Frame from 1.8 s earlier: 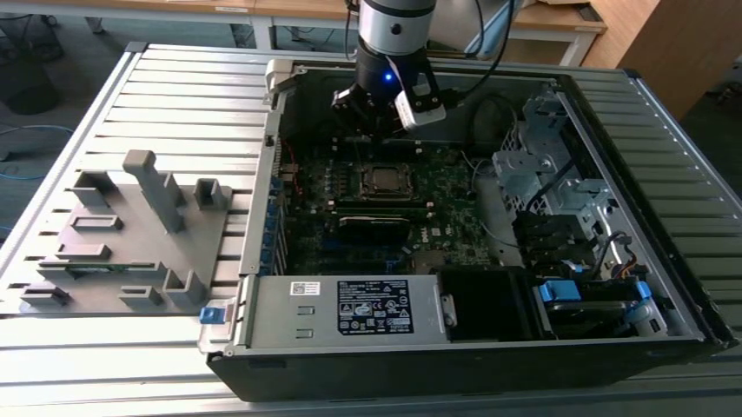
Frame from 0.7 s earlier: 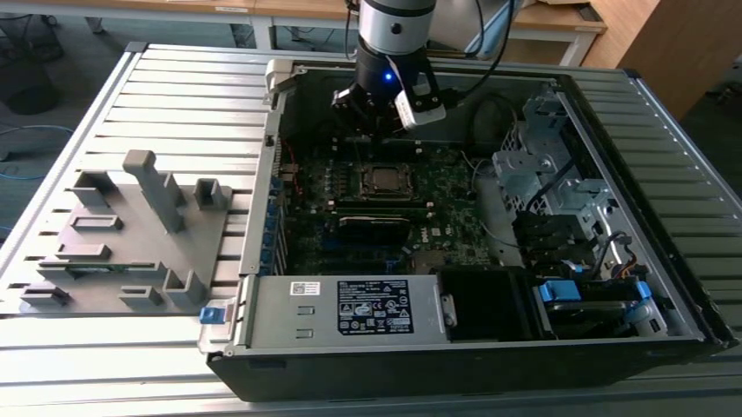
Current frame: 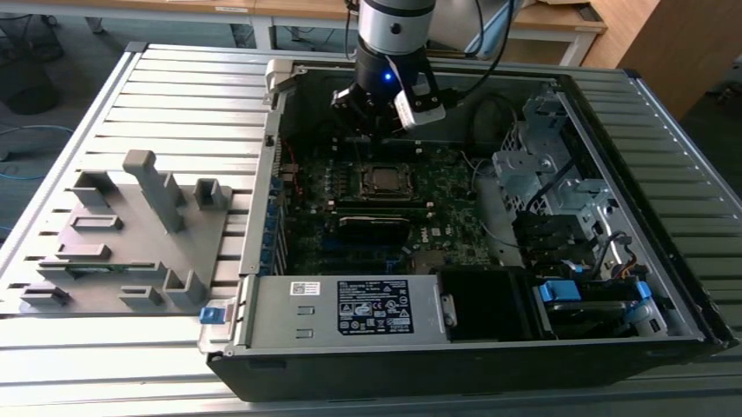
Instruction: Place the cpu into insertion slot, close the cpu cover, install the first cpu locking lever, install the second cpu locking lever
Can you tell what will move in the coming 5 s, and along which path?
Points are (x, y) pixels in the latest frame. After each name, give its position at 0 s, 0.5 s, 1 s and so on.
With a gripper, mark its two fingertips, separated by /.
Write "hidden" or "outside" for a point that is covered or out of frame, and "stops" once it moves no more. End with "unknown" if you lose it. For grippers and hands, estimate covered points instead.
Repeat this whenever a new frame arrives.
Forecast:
gripper: (376, 155)/(376, 155) (375, 155)/(375, 155) (372, 155)/(372, 155) (371, 155)/(371, 155) (365, 154)/(365, 154) (361, 153)/(361, 153) (359, 147)/(358, 147) (354, 144)/(354, 144) (349, 142)/(349, 142) (345, 141)/(345, 141) (345, 136)/(345, 136)

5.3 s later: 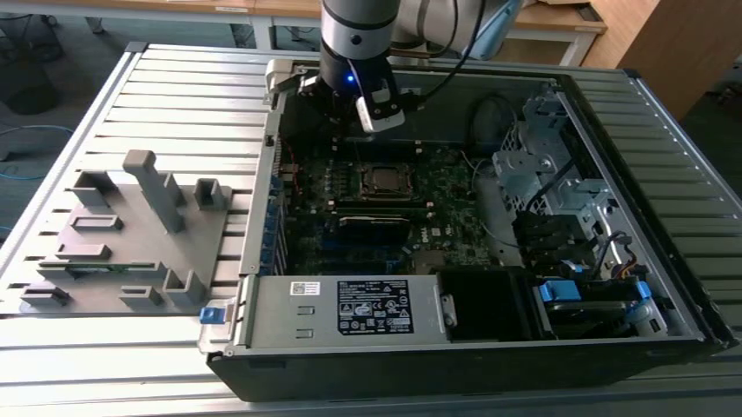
metal cpu locking lever: (357, 148) (357, 148) (357, 148) (357, 148) (358, 148) (359, 148) (361, 147) (369, 150) (377, 152) stops
gripper: (345, 134)/(345, 134) (345, 133)/(345, 133) (345, 133)/(345, 133) (346, 133)/(346, 133) (348, 133)/(348, 133) (352, 133)/(351, 133) (355, 133)/(355, 133) (361, 133)/(361, 133) stops

